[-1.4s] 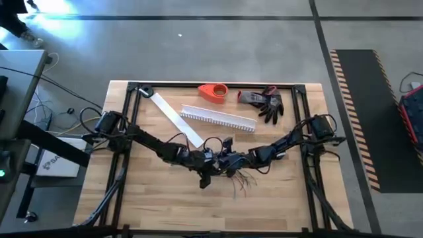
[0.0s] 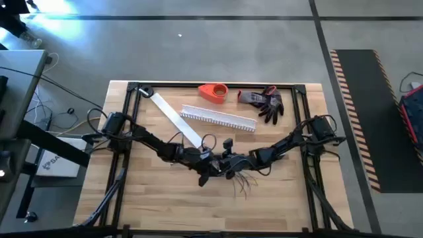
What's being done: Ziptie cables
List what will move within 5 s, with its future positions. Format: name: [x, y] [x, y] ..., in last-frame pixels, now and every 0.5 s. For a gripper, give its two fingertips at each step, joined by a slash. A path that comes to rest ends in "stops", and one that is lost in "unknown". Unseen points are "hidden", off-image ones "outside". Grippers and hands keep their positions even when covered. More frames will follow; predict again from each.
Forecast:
black zip tie: [219, 163] [219, 163] [219, 163] [218, 163] [218, 163] [217, 163] [218, 162] [220, 157] stops
right gripper: [213, 157]/[213, 159] [212, 157]/[212, 159] [212, 158]/[212, 160] [211, 158]/[211, 160] [211, 159]/[211, 161] [210, 159]/[210, 161] [210, 158]/[209, 161] [216, 156]/[214, 162] [222, 152]/[221, 161] [220, 147]/[221, 155] [219, 142]/[220, 149]

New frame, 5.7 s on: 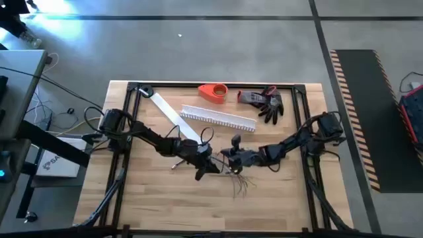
black zip tie: [223, 162] [222, 166] [221, 167] [221, 168] [221, 169] [221, 169] stops
right gripper: [221, 151]/[221, 153] [218, 155]/[218, 157] [217, 158]/[217, 160] [216, 159]/[216, 161] [216, 160]/[216, 162] [215, 161]/[215, 163] [215, 160]/[215, 162] [215, 162]/[215, 164] [216, 160]/[216, 162] [217, 160]/[219, 166] [215, 163]/[217, 168]

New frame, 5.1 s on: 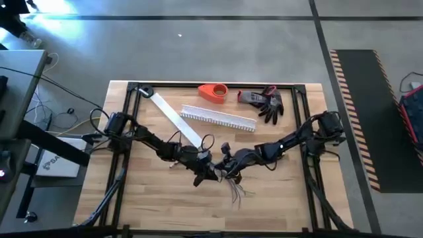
left gripper: [218, 178]/[218, 180] [218, 178]/[218, 180] [216, 178]/[215, 183] [217, 178]/[215, 183] [218, 178]/[216, 182] [218, 176]/[217, 180] [212, 175]/[211, 178] [200, 192]/[199, 195] [197, 197]/[195, 201] [200, 196]/[199, 200] [214, 182]/[214, 190]
right gripper: [215, 164]/[216, 168] [213, 169]/[213, 172] [212, 166]/[212, 169] [215, 160]/[215, 162] [221, 167]/[223, 173] [225, 177]/[229, 186] [217, 185]/[220, 193] [205, 187]/[207, 194] [203, 188]/[205, 193] [209, 184]/[211, 187] [221, 182]/[221, 184]

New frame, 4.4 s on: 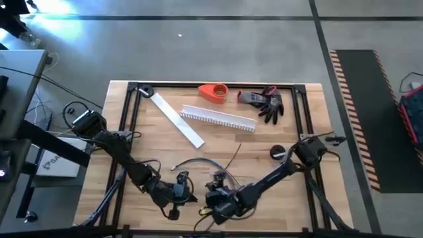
left gripper: [198, 199]/[196, 202] [212, 185]/[211, 192] [223, 174]/[224, 183] [224, 176]/[225, 184] [225, 180]/[225, 185] [225, 184]/[225, 186] [225, 183]/[225, 185] [225, 181]/[225, 183] [224, 178]/[224, 180] [221, 176]/[221, 177] [219, 175]/[219, 177]
right gripper: [206, 184]/[209, 188] [218, 182]/[219, 185] [227, 181]/[227, 183] [225, 182]/[224, 184] [226, 183]/[225, 185] [231, 177]/[229, 183] [232, 160]/[231, 169] [224, 142]/[224, 149] [221, 144]/[221, 150] [221, 152]/[221, 155] [219, 158]/[219, 160]

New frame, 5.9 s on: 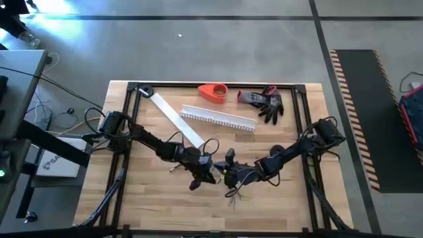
multicolored wire bundle: [218, 170] [218, 170] [217, 171] [215, 172] [213, 173] [210, 174] stops
right gripper: [213, 164]/[213, 166] [213, 164]/[213, 166] [213, 167]/[213, 169] [211, 168]/[211, 170] [210, 171]/[210, 173] [209, 173]/[209, 175] [209, 174]/[209, 176] [209, 173]/[210, 176] [218, 167]/[218, 173] [234, 166]/[232, 174] [227, 166]/[225, 173]

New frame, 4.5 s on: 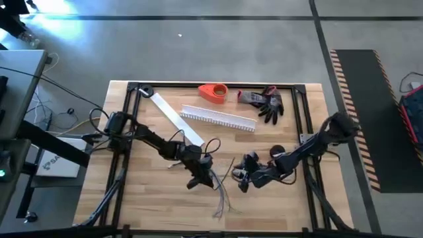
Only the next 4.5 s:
right gripper: [234, 166]/[232, 174] [227, 166]/[225, 173] [226, 164]/[225, 167] [218, 165]/[218, 167] [217, 168]/[217, 171] stops

